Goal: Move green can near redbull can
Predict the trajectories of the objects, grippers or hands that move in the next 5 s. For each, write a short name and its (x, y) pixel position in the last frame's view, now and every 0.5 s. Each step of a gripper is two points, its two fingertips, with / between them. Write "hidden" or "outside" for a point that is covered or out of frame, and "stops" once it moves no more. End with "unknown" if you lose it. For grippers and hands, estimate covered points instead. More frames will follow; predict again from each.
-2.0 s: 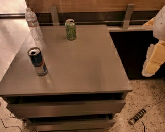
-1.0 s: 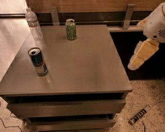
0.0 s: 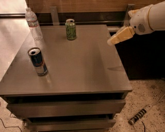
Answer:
robot gripper with yellow fingers: (109, 43)/(129, 13) (101, 39)/(120, 11) (98, 38)/(117, 12) (91, 37)/(108, 15) (83, 36)/(99, 18) (76, 35)/(92, 19) (72, 34)/(87, 19) (69, 33)/(84, 19) (66, 32)/(81, 19) (65, 29)/(74, 20) (65, 27)/(70, 22)

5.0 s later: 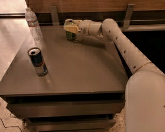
green soda can: (70, 30) (69, 30) (71, 26) (74, 23) (76, 23) (74, 28) (71, 37) (66, 48) (62, 54) (61, 58) (60, 58)
robot gripper with yellow fingers: (65, 27)/(70, 22) (64, 27)/(69, 22) (65, 24)/(71, 19) (68, 20)/(73, 15) (69, 20)/(75, 14) (67, 25)/(74, 18) (64, 35)/(70, 27) (58, 47)/(65, 38) (55, 53)/(61, 45) (53, 56)/(59, 48) (52, 57)/(60, 48)

